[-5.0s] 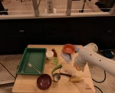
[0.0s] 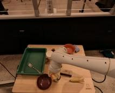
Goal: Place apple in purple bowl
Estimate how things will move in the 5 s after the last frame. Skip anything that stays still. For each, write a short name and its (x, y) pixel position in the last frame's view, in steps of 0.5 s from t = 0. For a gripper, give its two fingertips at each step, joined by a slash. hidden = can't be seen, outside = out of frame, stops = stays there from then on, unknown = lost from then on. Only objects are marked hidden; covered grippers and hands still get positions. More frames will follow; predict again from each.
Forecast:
red-yellow apple: (54, 76) (53, 76) (52, 75) (51, 75) (51, 74) (49, 74) (47, 75) (45, 76) (44, 76) (44, 77) (41, 77)
robot's right gripper: (51, 78)/(50, 77) (50, 77)/(49, 77) (49, 76)/(48, 76) (49, 77)/(47, 76) (48, 76)/(47, 76) (48, 76)/(47, 76) (44, 77)/(44, 77) (42, 78)/(41, 78) (41, 80)/(40, 80) (46, 79)/(35, 80) (48, 79)/(32, 80)

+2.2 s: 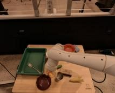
red-yellow apple: (51, 74) (48, 75) (46, 75) (45, 76) (44, 76) (43, 77) (42, 79) (44, 84) stops
robot's right gripper: (49, 76)/(48, 76) (47, 76)/(46, 76) (44, 78)/(43, 78) (42, 79)/(41, 79) (43, 80)/(38, 80) (47, 79)/(33, 80) (48, 79)/(33, 80) stops

